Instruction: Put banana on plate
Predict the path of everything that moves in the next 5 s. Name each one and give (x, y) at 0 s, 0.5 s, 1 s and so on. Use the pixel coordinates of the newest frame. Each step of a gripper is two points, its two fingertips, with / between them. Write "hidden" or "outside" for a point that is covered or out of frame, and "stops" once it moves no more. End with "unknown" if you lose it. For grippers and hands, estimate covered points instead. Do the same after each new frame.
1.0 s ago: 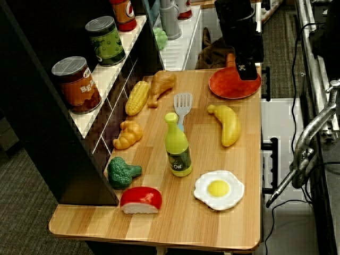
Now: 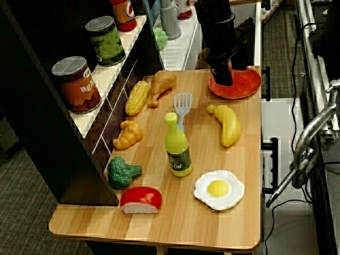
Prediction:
yellow toy banana: (227, 123) (227, 123) (227, 123) (227, 124) (226, 125) (225, 126) (224, 126) (222, 101) (225, 83) (234, 78) (243, 72)
black robot gripper: (226, 85)/(241, 70) (218, 99)/(238, 82) (218, 111)/(238, 94) (217, 121)/(238, 104) (217, 130)/(238, 113) (216, 138)/(237, 121) (217, 141)/(234, 126) (217, 115)/(233, 100) (221, 97)/(236, 81) (230, 90)/(245, 75) (240, 83)/(253, 69)

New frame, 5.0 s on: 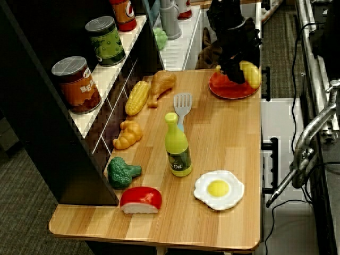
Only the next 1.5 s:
yellow toy banana: (243, 72) (242, 79) stops

